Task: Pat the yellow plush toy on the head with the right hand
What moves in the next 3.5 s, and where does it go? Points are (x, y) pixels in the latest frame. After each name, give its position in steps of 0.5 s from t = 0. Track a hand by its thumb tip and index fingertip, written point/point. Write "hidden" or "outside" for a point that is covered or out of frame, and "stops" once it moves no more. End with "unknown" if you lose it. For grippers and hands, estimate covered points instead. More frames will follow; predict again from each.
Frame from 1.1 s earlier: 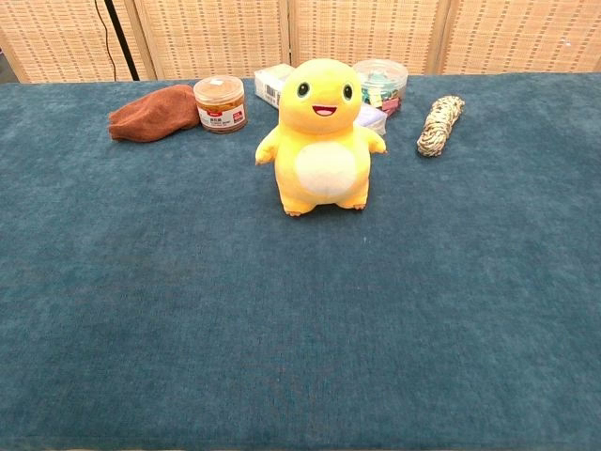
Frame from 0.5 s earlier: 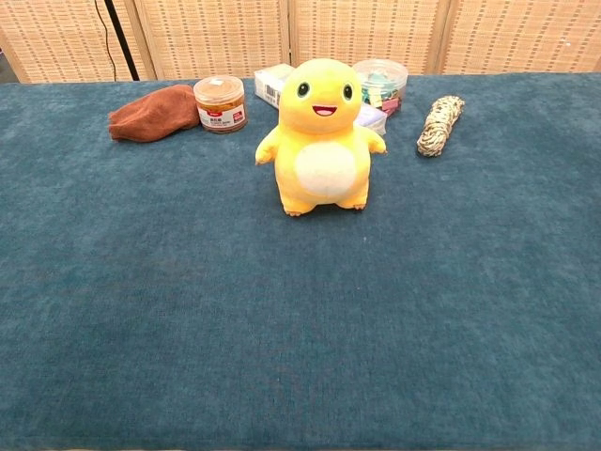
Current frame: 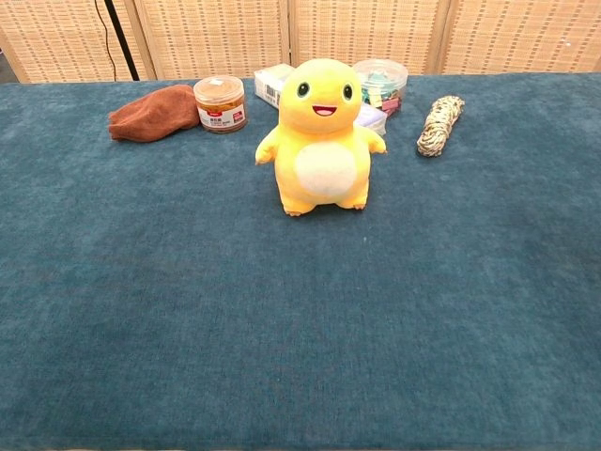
right robot hand: outside (457, 78)/(469, 0) (350, 54)/(346, 0) (303, 80)/(293, 2) (290, 118)/(280, 41) (295, 161)/(281, 81) (291, 139)/(282, 57) (336, 25)/(331, 0)

